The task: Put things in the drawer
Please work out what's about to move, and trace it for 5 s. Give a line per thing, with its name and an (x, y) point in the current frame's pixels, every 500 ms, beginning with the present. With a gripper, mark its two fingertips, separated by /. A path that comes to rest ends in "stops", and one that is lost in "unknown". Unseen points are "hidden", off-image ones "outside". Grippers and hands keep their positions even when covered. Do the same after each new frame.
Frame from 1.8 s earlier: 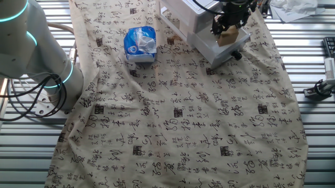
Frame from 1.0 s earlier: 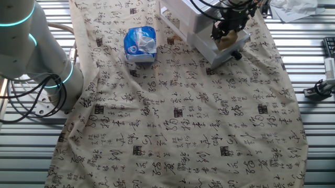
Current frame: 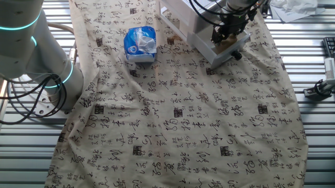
gripper: (217, 44)/(230, 38) (216, 46)/(229, 40) (216, 47)/(229, 41) (216, 47)/(228, 41) (216, 47)/(229, 41) (216, 46)/(229, 40) (216, 44)/(229, 38) (216, 43)/(229, 37) (217, 42)/(230, 36) (219, 41)/(233, 35) (226, 41)/(239, 35)

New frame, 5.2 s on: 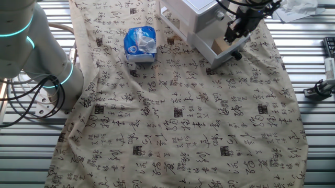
gripper: (229, 43)/(242, 36) (233, 47)/(245, 39) (233, 53)/(245, 44) (233, 56)/(244, 46) (232, 58)/(242, 49) (231, 58)/(242, 49) (230, 59)/(241, 49) (228, 60)/(242, 47) (227, 60)/(241, 48) stops

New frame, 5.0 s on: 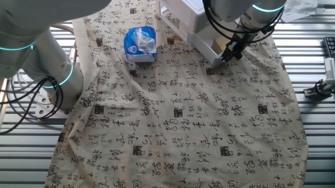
tan wooden block: (223, 44) (222, 43) (220, 42) (218, 40) (217, 39) (216, 38) (215, 38) (214, 37) (214, 36) (213, 35) (212, 34)
white drawer with black knob: (216, 40) (215, 39) (213, 38) (211, 36) (210, 35) (209, 34) (209, 33) (208, 33) (207, 32) (206, 31) (205, 30)
gripper: (225, 60)/(240, 48) (224, 59)/(238, 47) (221, 56)/(236, 45) (219, 55)/(235, 44) (219, 54)/(235, 43) (218, 52)/(234, 42) (218, 51)/(234, 41) (218, 50)/(234, 40) (220, 48)/(234, 39) stops

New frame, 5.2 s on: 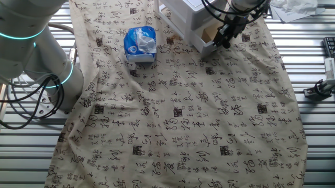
gripper: (217, 47)/(232, 37) (214, 46)/(229, 36) (212, 43)/(228, 34) (213, 43)/(228, 33) (214, 43)/(230, 34) (221, 45)/(236, 37) (229, 49)/(242, 43) (232, 49)/(239, 48) (236, 52)/(236, 52) (235, 56)/(235, 56) (234, 57)/(234, 57)

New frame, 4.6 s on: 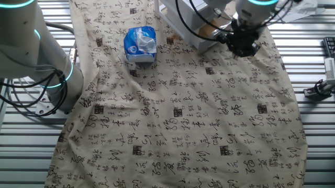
gripper: (234, 57)/(234, 57) (233, 56)/(233, 56) (232, 55)/(232, 55) (230, 52)/(230, 52) (228, 48)/(228, 48) (227, 47)/(227, 47) (225, 46)/(225, 46) (225, 45)/(225, 45) (224, 44)/(224, 44) (222, 43)/(222, 43) (220, 42)/(220, 42)

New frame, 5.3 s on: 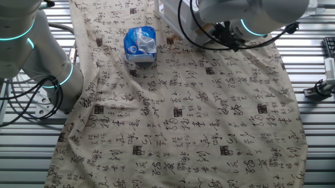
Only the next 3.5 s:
white drawer with black knob: (198, 22) (196, 20) (194, 19) (193, 18) stops
gripper: (219, 41)/(219, 41) (217, 39)/(217, 39) (217, 37)/(217, 37) (216, 35)/(216, 35) (215, 34)/(215, 34) (216, 35)/(216, 35) (224, 42)/(224, 42) (234, 45)/(234, 45)

